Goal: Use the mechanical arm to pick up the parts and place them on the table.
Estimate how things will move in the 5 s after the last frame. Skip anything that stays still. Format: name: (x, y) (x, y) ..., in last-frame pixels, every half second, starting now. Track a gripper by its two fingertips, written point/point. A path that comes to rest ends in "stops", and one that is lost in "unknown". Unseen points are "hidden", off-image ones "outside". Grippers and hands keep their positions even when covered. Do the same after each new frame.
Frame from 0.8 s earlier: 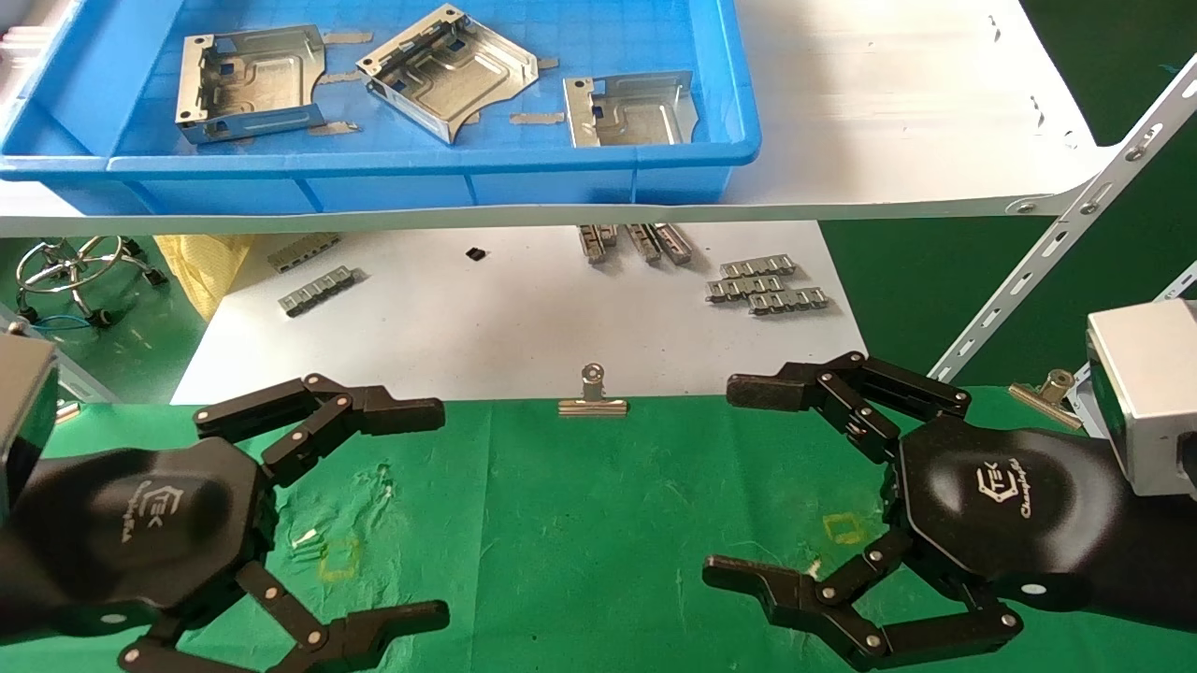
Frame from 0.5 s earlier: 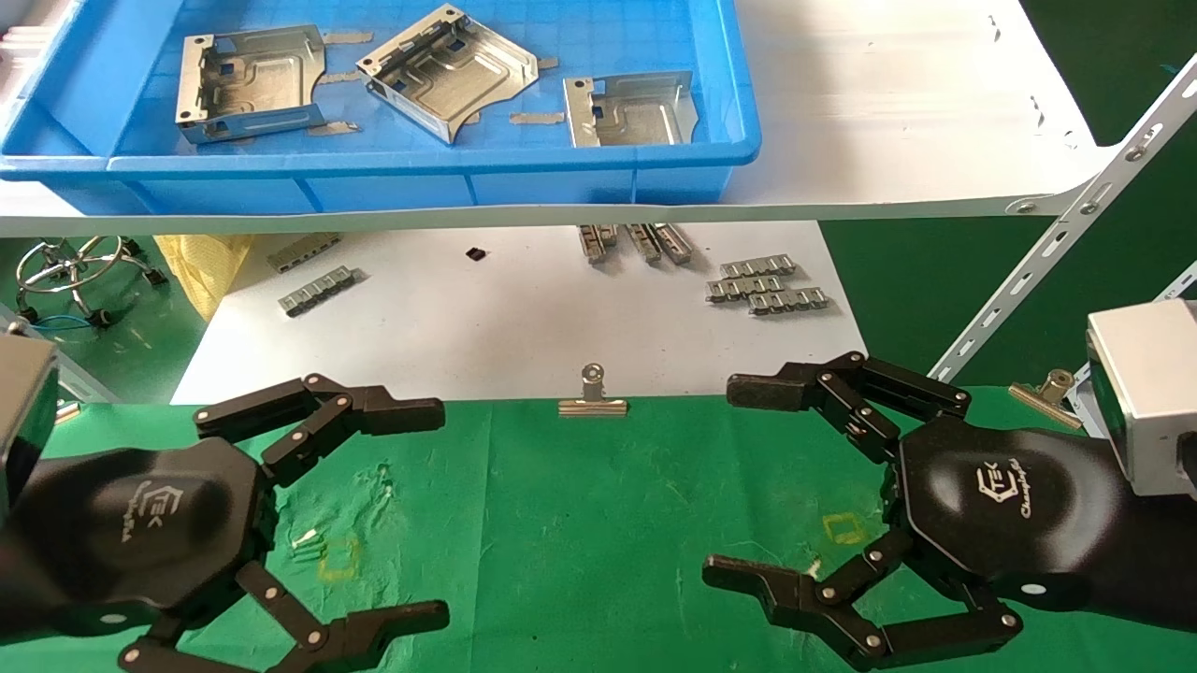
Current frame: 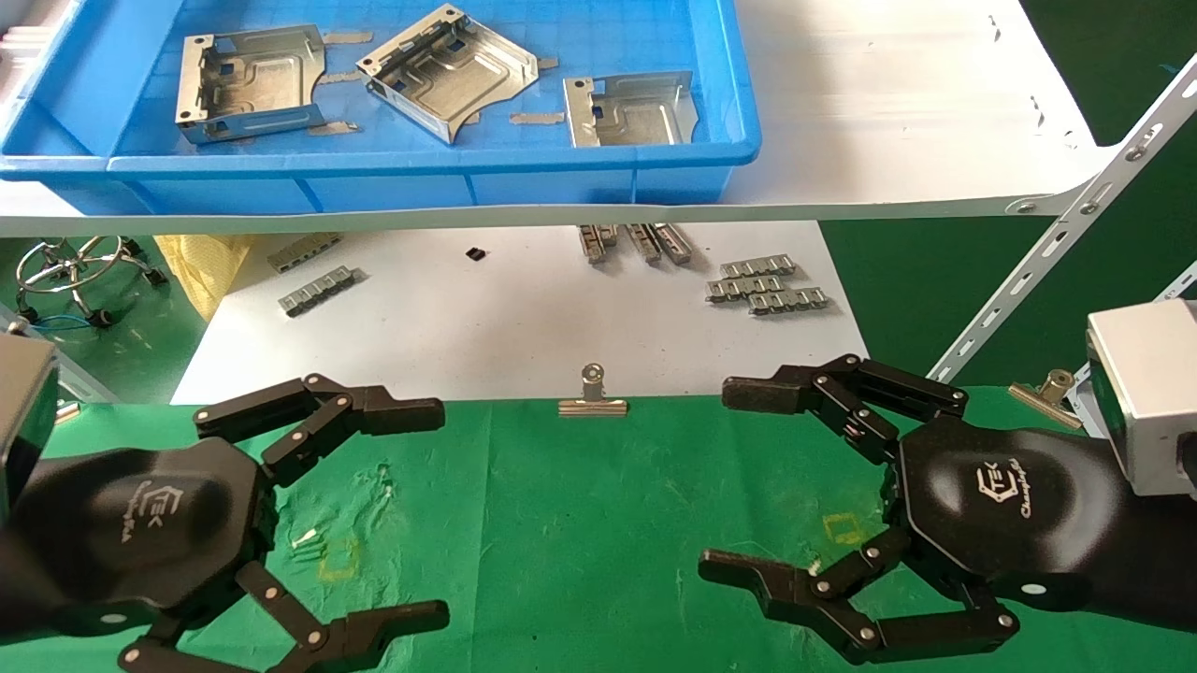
stamped metal bracket: (451, 73) (451, 73) (451, 73) (451, 73) (451, 73) (451, 73) (451, 73) (451, 73) (455, 73) (471, 79) (455, 159)
robot's left gripper: (442, 589)/(438, 423) (442, 589)/(438, 423) (442, 589)/(438, 423) (446, 518)/(434, 361) (483, 121)/(433, 29) (482, 30)/outside (458, 48)/outside (447, 48)/(400, 13) (442, 24)/(422, 9) outside (470, 45)/(465, 26)
robot's right gripper: (714, 565)/(724, 391) (699, 539)/(709, 407) (687, 495)/(691, 439) (685, 472)/(686, 460) (685, 470)/(686, 461) (685, 470)/(686, 461) (685, 470)/(686, 461) (685, 470)/(686, 461) (685, 476)/(687, 456) (689, 506)/(695, 430) (705, 549)/(714, 400)

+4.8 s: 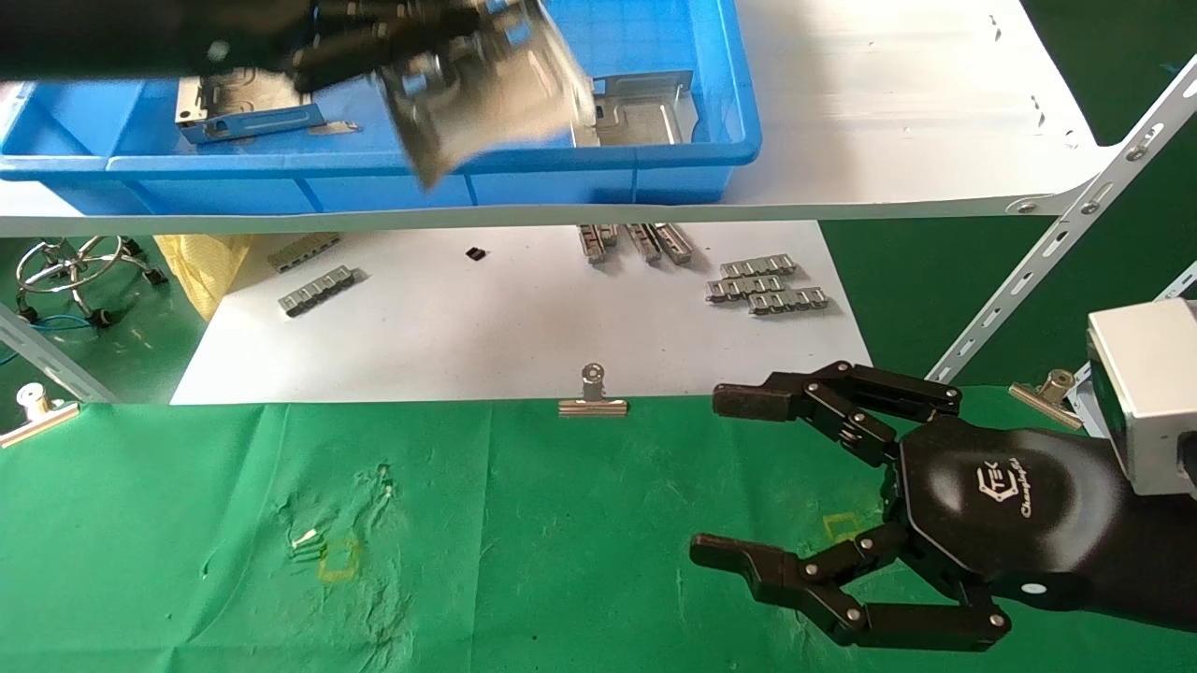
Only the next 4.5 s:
stamped metal bracket: (481, 82) (418, 273) (354, 464) (336, 541) stops
robot's left gripper: outside (445, 246)/(443, 227) (363, 462)/(365, 448) (357, 482)/(359, 468) (366, 453)/(363, 425) (365, 457)/(351, 397) (390, 459)/(370, 374) (414, 460)/(392, 362) (429, 487)/(412, 369) (439, 556)/(431, 406)
robot's right gripper: (697, 534)/(706, 410) (713, 564)/(722, 392) stops

